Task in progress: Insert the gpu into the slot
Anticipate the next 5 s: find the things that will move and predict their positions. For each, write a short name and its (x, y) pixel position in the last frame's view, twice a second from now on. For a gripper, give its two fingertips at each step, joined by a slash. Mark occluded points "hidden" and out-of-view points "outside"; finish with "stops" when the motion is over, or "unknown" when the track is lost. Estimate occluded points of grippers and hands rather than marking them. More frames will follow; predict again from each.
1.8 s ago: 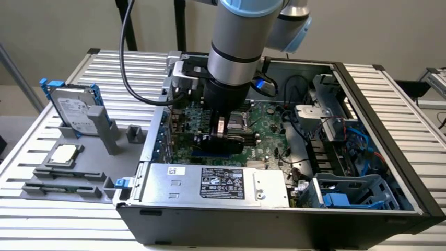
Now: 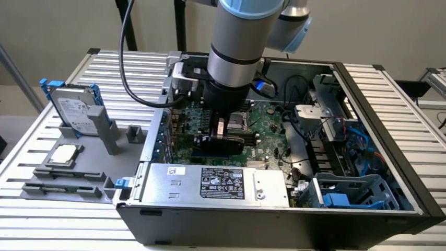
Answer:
gripper: (212, 137)/(212, 143) (212, 138)/(212, 144) (212, 138)/(211, 144) (212, 139)/(211, 145) (212, 139)/(211, 146) (212, 134)/(212, 143) (212, 128)/(212, 138) (210, 129)/(210, 134) (207, 131)/(207, 131) stops

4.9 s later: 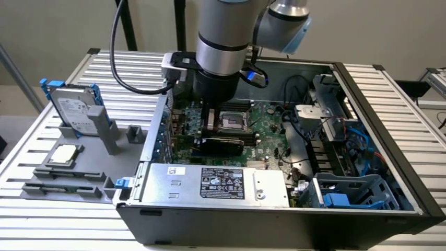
gripper: (205, 133)/(205, 134) (205, 135)/(205, 135) (205, 131)/(205, 131) (202, 130)/(202, 131) (197, 132)/(197, 132) (191, 133)/(191, 133) (185, 133)/(185, 133) (182, 132)/(182, 132) (179, 131)/(179, 131) stops

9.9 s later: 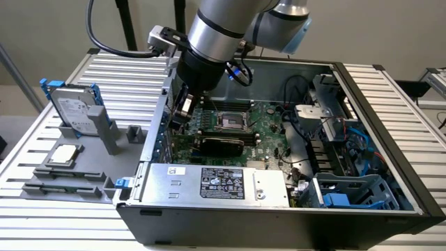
gripper: (174, 125)/(174, 125) (174, 125)/(174, 125) (173, 124)/(173, 125) (172, 124)/(172, 124) (172, 125)/(172, 125) (172, 125)/(172, 125) (173, 123)/(173, 123) (177, 124)/(177, 124) (185, 125)/(185, 125) (193, 126)/(193, 126) (202, 127)/(202, 127)

